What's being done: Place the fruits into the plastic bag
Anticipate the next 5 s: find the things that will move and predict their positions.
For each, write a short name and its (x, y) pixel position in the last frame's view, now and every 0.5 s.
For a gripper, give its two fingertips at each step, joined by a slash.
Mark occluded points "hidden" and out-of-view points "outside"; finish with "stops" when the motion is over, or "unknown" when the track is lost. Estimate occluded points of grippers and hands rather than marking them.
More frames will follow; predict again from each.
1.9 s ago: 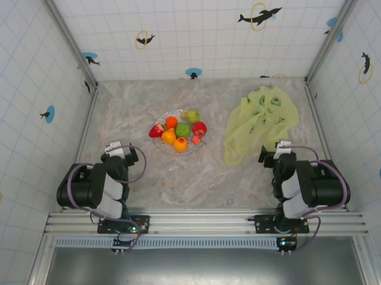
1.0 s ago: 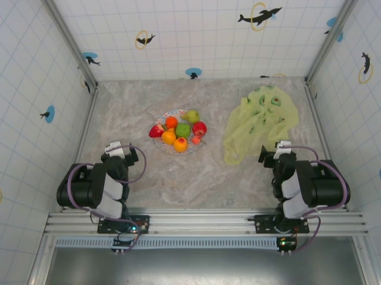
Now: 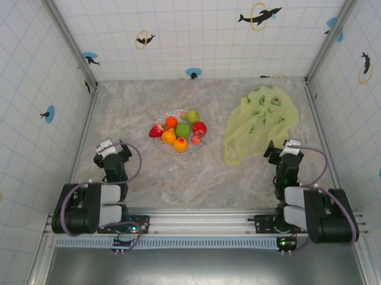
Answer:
yellow-green plastic bag: (260, 123) (260, 123) (260, 123) (261, 122) (261, 122) (261, 122) (259, 124) (257, 126) (254, 128) (252, 131) (249, 135)
robot's left gripper: (100, 150)/(120, 141) (114, 137)/(128, 125) (193, 136)/(210, 141) (229, 151)/(239, 164) (239, 155)/(246, 168) (241, 158)/(242, 160) (236, 144)/(236, 144) (225, 134)/(225, 134) (226, 137)/(226, 137) (215, 126)/(215, 126) (214, 115)/(214, 115)
robot's right gripper: (272, 141)/(293, 147) (274, 132)/(293, 141) (264, 131)/(284, 137) (270, 131)/(290, 139) (270, 131)/(289, 139) (271, 130)/(290, 138) (260, 121)/(283, 121) (244, 130)/(264, 119) (243, 133)/(260, 122) (257, 115)/(257, 115) (258, 119)/(258, 119)

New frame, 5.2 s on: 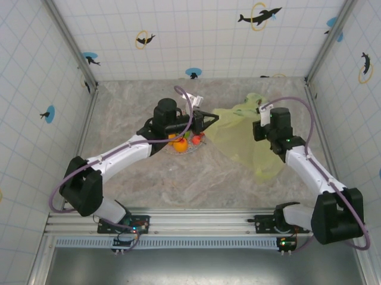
yellow-green plastic bag: (248, 136) (248, 136) (249, 138) (255, 143) (256, 142) (254, 140) (253, 138) (250, 144) (247, 151) (244, 153) (242, 152)
robot's left gripper: (218, 118)/(218, 118) (221, 122)/(221, 122) (208, 109)/(214, 110) (175, 126)/(191, 126) (204, 165)/(218, 174) (226, 159)/(239, 168) (231, 145)/(231, 145) (216, 145)/(216, 145) (211, 155)/(215, 154) (196, 159)/(209, 162) (170, 144)/(186, 145)
robot's right gripper: (253, 123)/(259, 122) (243, 129)/(255, 124) (250, 118)/(250, 118) (249, 123)/(249, 123) (251, 118)/(251, 118) (252, 115)/(252, 115) (255, 117)/(255, 117) (275, 117)/(275, 117) (261, 131)/(261, 131) (251, 130)/(251, 130) (248, 128)/(248, 128)

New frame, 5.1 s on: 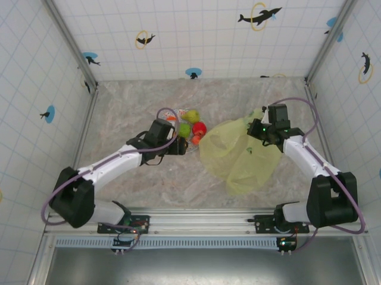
yellow-green plastic bag: (242, 151) (242, 151) (242, 151) (242, 151) (241, 151) (240, 151) (239, 151) (233, 153) (227, 156) (231, 159) (236, 158)
yellow-orange peach: (180, 144) hidden hidden (182, 148) (185, 156) (206, 159) (228, 162) (231, 149) (231, 147) (235, 155) (238, 158)
robot's left gripper: (170, 145)/(187, 145) (172, 146)/(188, 146) (175, 143)/(191, 143) (176, 145)/(189, 146) (180, 156)/(191, 158) (210, 170)/(219, 178) (224, 160)/(233, 168) (223, 140)/(234, 146) (229, 148)/(238, 155) (232, 148)/(244, 156) (221, 142)/(233, 150)
robot's right gripper: (248, 128)/(248, 128) (248, 127)/(248, 127) (248, 127)/(248, 127) (247, 126)/(247, 126) (247, 127)/(247, 127) (246, 128)/(246, 128) (242, 129)/(242, 129) (242, 133)/(242, 133) (239, 142)/(239, 142) (240, 143)/(240, 143) (245, 144)/(245, 144)

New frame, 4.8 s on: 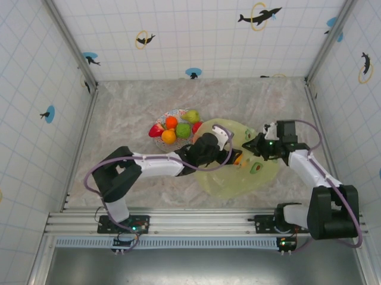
yellow-green plastic bag: (235, 159) (237, 156) (238, 154) (238, 154) (238, 154) (238, 154) (239, 154) (239, 155) (237, 154) (233, 151) (233, 151)
yellow-orange peach: (239, 159) (238, 156) (237, 155) (238, 154) (238, 154) (238, 154) (239, 154) (239, 155) (237, 155) (233, 153) (234, 152)
orange pear-shaped fruit: (169, 137) hidden (169, 137) hidden hidden hidden (183, 145) (213, 150) (228, 143) (231, 142) (233, 142)
robot's left gripper: (228, 144)/(241, 153) (210, 143)/(221, 152) (158, 134)/(174, 133) (160, 137)/(176, 135) (162, 140)/(176, 138) (161, 140)/(173, 139) (175, 151)/(186, 153) (209, 152)/(219, 158) (219, 146)/(229, 152) (228, 142)/(239, 148) (226, 142)/(241, 148)
robot's right gripper: (242, 145)/(242, 145) (244, 142)/(244, 142) (240, 138)/(240, 138) (242, 139)/(242, 139) (242, 139)/(242, 139) (243, 139)/(243, 139) (243, 139)/(243, 139) (241, 139)/(241, 139) stops

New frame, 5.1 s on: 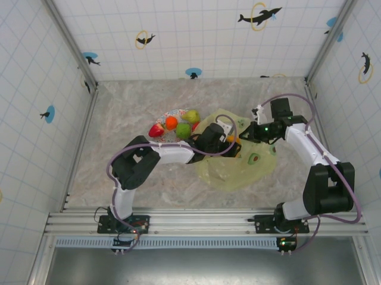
yellow-orange peach: (234, 152) (235, 153) (239, 155) (241, 156) stops
elongated red apple: (157, 131) (157, 131) (157, 131) (157, 131) hidden hidden hidden (157, 131) (157, 132) hidden (201, 151)
robot's left gripper: (226, 142)/(241, 148) (221, 142)/(236, 149) (208, 148)/(221, 159) (173, 130)/(189, 135) (143, 129)/(163, 128) (146, 130)/(165, 131) (147, 130)/(165, 132) (151, 131)/(167, 132) (152, 130)/(165, 131) (158, 139)/(171, 140) (201, 146)/(212, 152)

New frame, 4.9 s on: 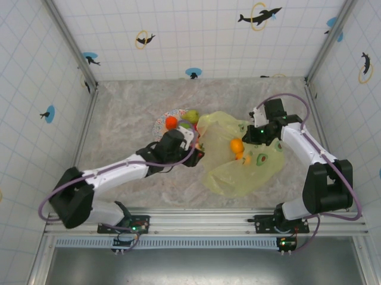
yellow-green plastic bag: (239, 154) (239, 154) (237, 150) (238, 147) (241, 146) (244, 145) (246, 147) (247, 149) (248, 147) (249, 144) (251, 141)
yellow-orange peach: (242, 157) (242, 157) (239, 155) (240, 154) (243, 153) (246, 153) (246, 153) (247, 153) (249, 154) (251, 154) (253, 154)
orange pear-shaped fruit: (236, 145) (236, 145) (235, 145) (236, 144) (238, 143) (240, 142) (242, 141) (243, 143) (244, 143) stops
elongated red apple: (195, 152) (222, 146) (229, 142) (234, 140) (237, 142) (239, 144) (231, 160) (235, 162) (238, 164) (242, 166) (245, 167)
robot's left gripper: (192, 149)/(203, 154) (221, 143)/(230, 151) (227, 135)/(238, 141) (236, 134)/(246, 138) (243, 139)/(253, 143) (240, 139)/(252, 145) (229, 141)/(242, 148) (211, 147)/(224, 155) (205, 155)/(218, 157) (210, 158)/(218, 159) (231, 149)/(231, 149)
robot's right gripper: (242, 140)/(242, 140) (241, 140)/(241, 140) (241, 135)/(241, 135) (240, 126)/(240, 126) (241, 128)/(241, 128) (245, 130)/(245, 130) (247, 132)/(247, 132) (247, 132)/(247, 132) (247, 132)/(247, 132) (247, 134)/(247, 134) (262, 128)/(262, 128)

